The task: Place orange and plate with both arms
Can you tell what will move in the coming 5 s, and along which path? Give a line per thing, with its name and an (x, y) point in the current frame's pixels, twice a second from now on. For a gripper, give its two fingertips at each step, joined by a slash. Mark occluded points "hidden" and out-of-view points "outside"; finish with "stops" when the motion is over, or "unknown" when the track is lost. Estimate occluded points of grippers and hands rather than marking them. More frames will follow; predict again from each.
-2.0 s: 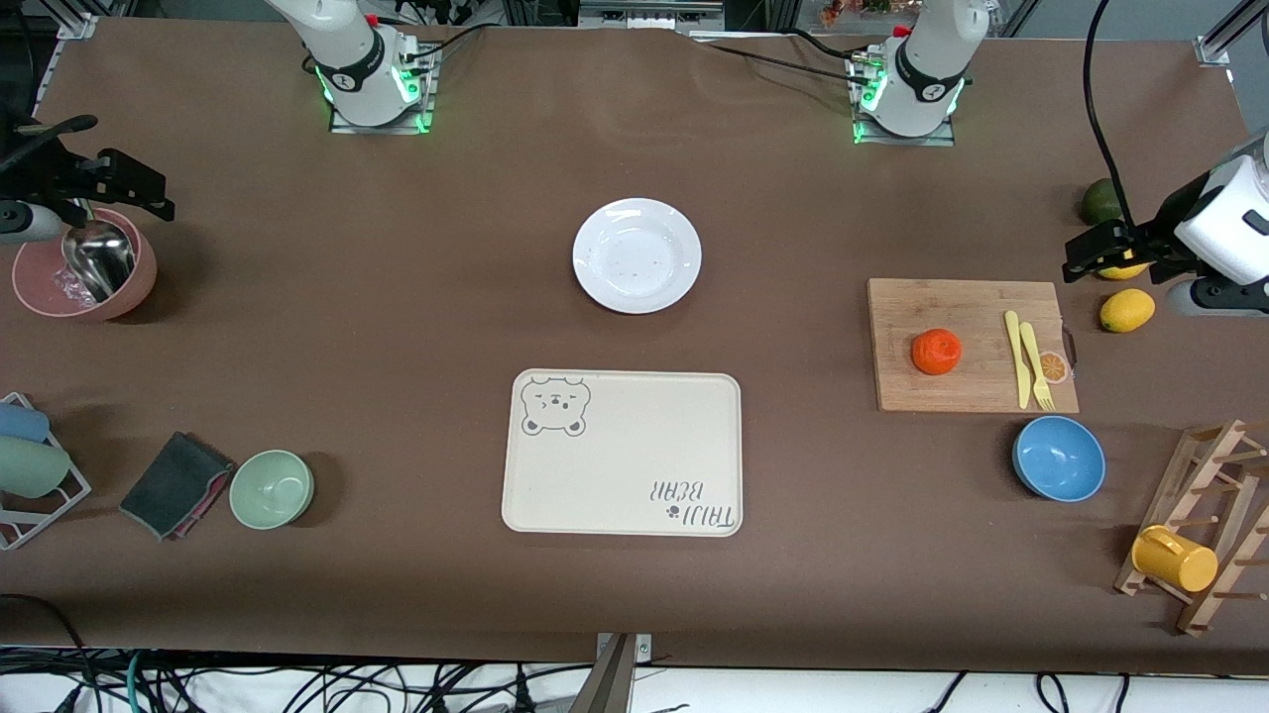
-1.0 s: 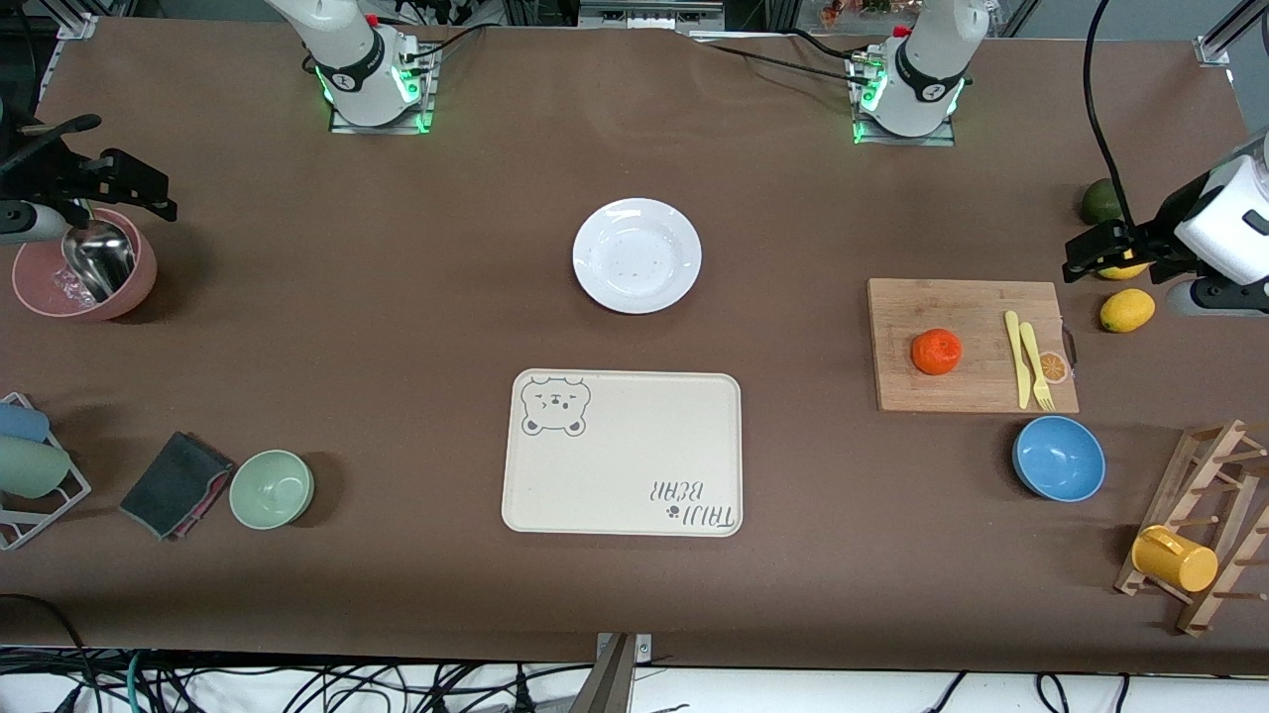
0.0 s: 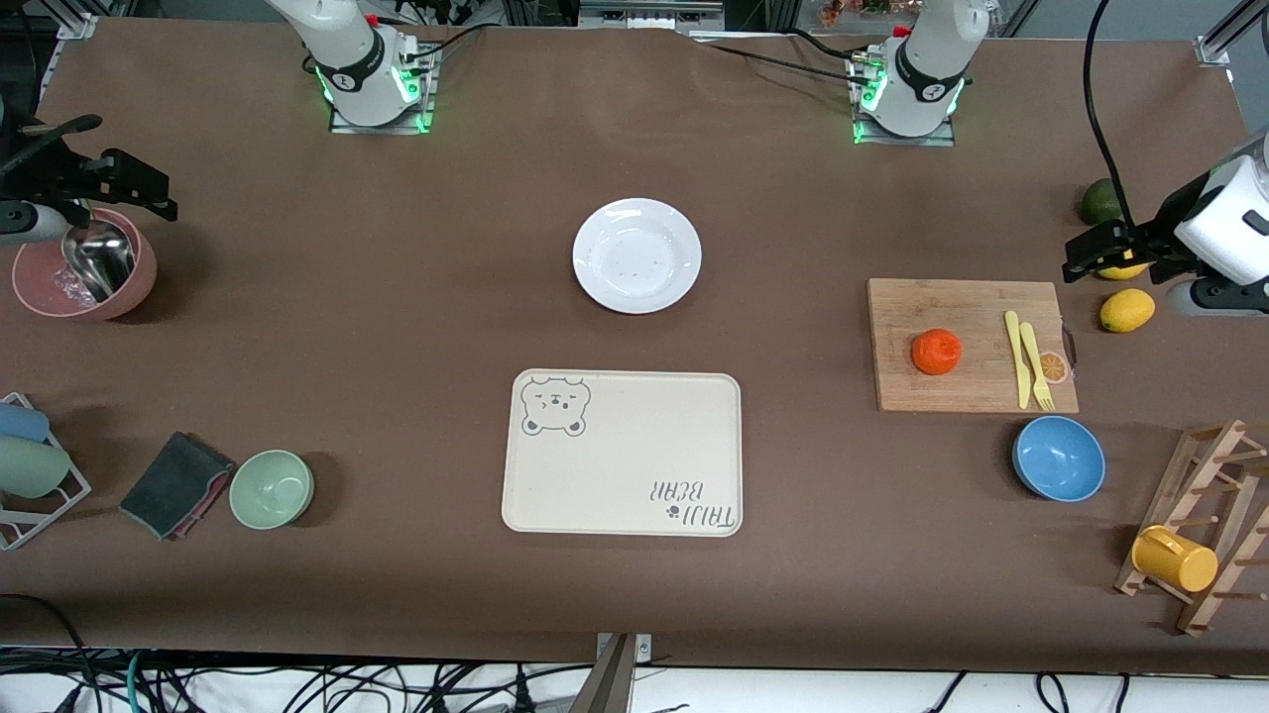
robot's left gripper: (1068, 273)/(1149, 275) (1067, 274)/(1147, 276) (1066, 276)/(1146, 277) (1066, 276)/(1146, 277) (1066, 276)/(1146, 277) (1066, 276)/(1146, 277) (1066, 276)/(1145, 277) (1038, 295)/(1112, 297) (964, 345)/(1026, 348) (929, 347)/(985, 350) (915, 349)/(968, 352)

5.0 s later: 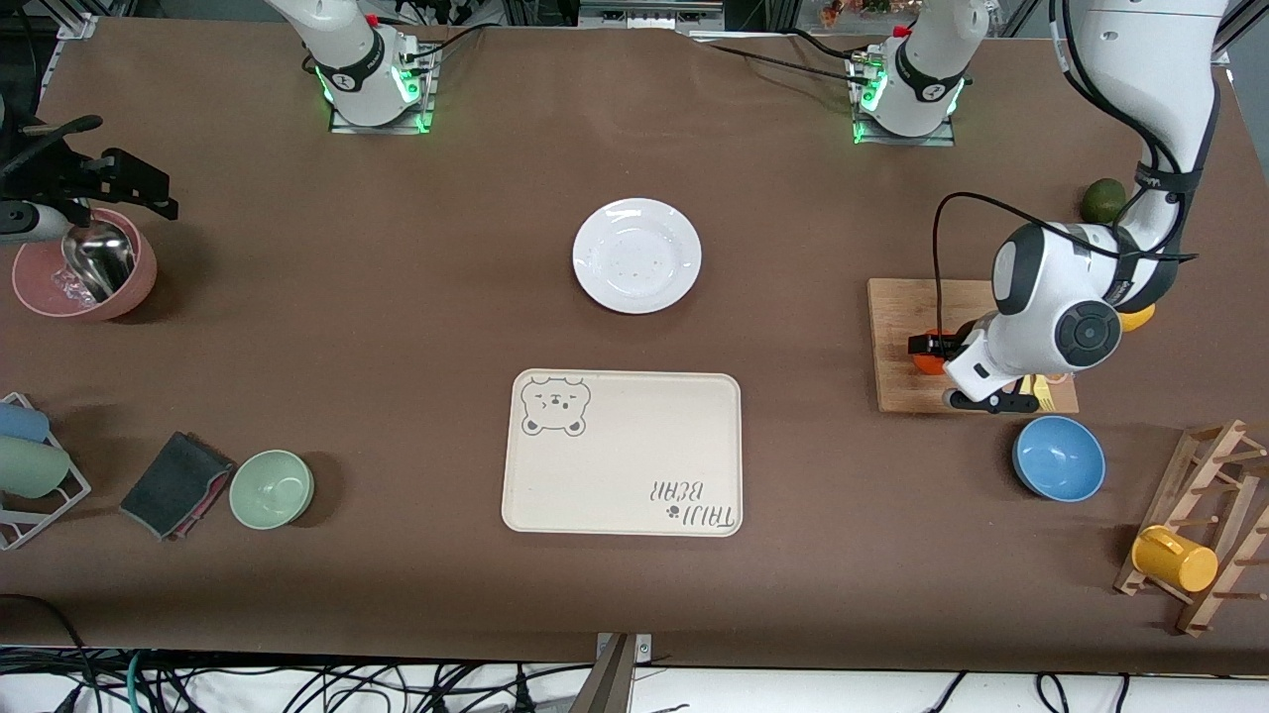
orange: (936, 351) (936, 351) (936, 351) (931, 351) (886, 344) (778, 301) (676, 238) (650, 214) (640, 238) hidden hidden
robot's left gripper: (915, 348)/(968, 351) (910, 349)/(961, 352) (908, 349)/(956, 352) (912, 351)/(951, 353) (855, 343)/(893, 348) (749, 303)/(788, 308) (656, 236)/(695, 238) (628, 214)/(665, 212) (620, 242)/(656, 237) (613, 253)/(660, 246) (640, 291)/(692, 287)

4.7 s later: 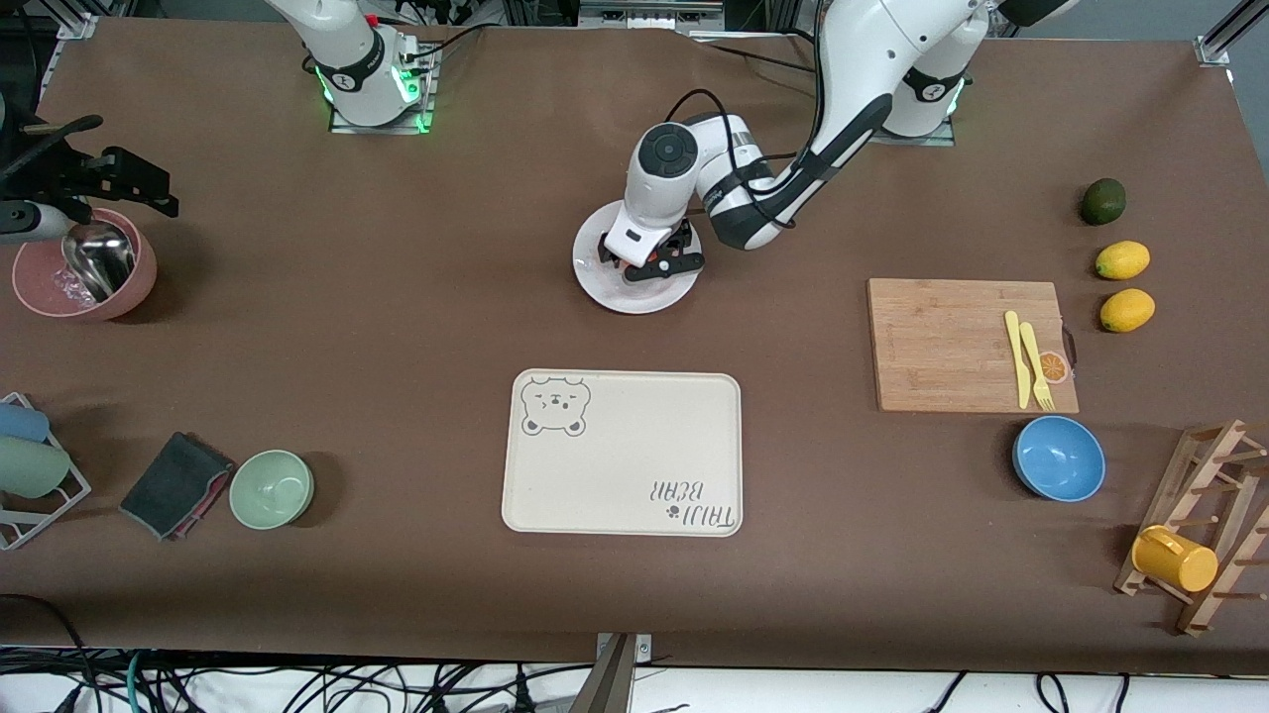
robot's left gripper: (616, 261)/(664, 252) (672, 311)/(726, 309) (800, 371)/(857, 371) (919, 401)/(976, 395) (972, 391)/(1035, 382) (998, 373)/(1063, 368) (1033, 330)/(1102, 330) (1052, 275)/(1128, 281) (1082, 256)/(1162, 261) stops
robot's right gripper: (92, 215)/(172, 209) (93, 215)/(173, 208) (119, 210)/(195, 202) (222, 197)/(282, 181) (368, 238)/(403, 223) (479, 257)/(506, 238) (525, 266)/(542, 242) (574, 267)/(596, 247) (585, 264)/(603, 248) (598, 261)/(599, 260) (599, 275)/(600, 275)

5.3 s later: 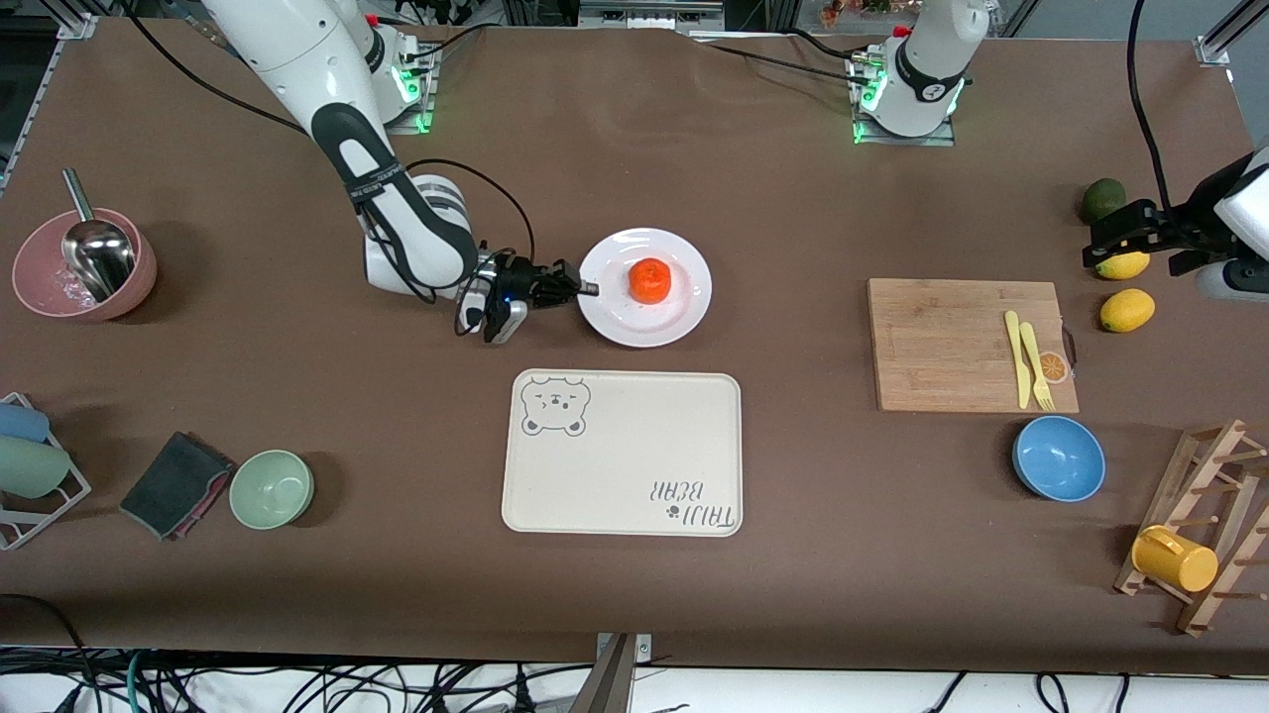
orange: (650, 279) (626, 325) (602, 371) (592, 408) (608, 429) (624, 450) (631, 459) stops
white plate: (644, 287) (620, 335) (595, 383) (584, 422) (599, 443) (614, 464) (621, 473) stops
robot's right gripper: (595, 292)/(596, 292) (557, 307)/(557, 306) (550, 333)/(551, 332) (547, 423)/(547, 423) (573, 447)/(576, 448) (556, 452)/(581, 449) (548, 459)/(593, 442) (541, 471)/(589, 444) (500, 485)/(545, 445) (432, 434)/(473, 389) (351, 360)/(411, 332)

